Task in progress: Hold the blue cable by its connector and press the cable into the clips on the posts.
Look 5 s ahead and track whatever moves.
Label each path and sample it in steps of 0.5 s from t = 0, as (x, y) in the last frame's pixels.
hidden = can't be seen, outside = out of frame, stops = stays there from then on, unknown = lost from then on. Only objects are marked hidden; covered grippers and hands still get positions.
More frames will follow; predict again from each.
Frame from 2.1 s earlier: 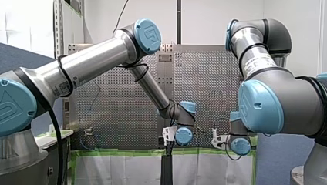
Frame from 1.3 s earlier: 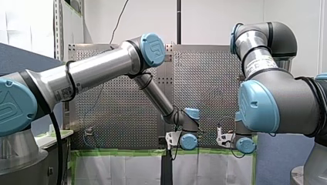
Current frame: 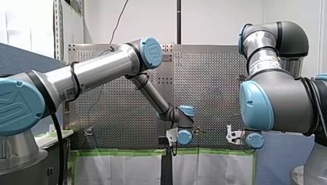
robot's left gripper: (190, 129) (189, 134) (189, 132) (188, 132) (187, 131) (185, 130) (184, 131) (181, 126) (180, 126) (179, 127) (183, 127)
robot's right gripper: (242, 135) (242, 135) (242, 134) (242, 137) (242, 139) (242, 135) (240, 131) (241, 128) (241, 126) stops

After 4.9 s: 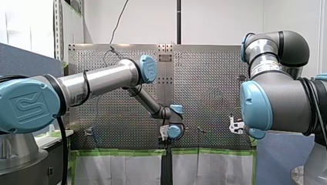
robot's left gripper: (182, 127) (188, 133) (196, 135) (201, 133) (203, 133) (202, 134) (202, 134) (197, 125) (192, 112) (187, 106) (181, 100)

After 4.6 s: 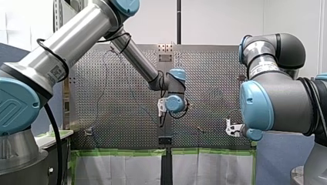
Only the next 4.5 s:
robot's left gripper: (186, 105) (180, 99) (174, 94) (169, 89) (162, 84) (158, 84) stops
robot's right gripper: (237, 128) (236, 128) (237, 128) (238, 126) (234, 121) (232, 113) (231, 107) stops

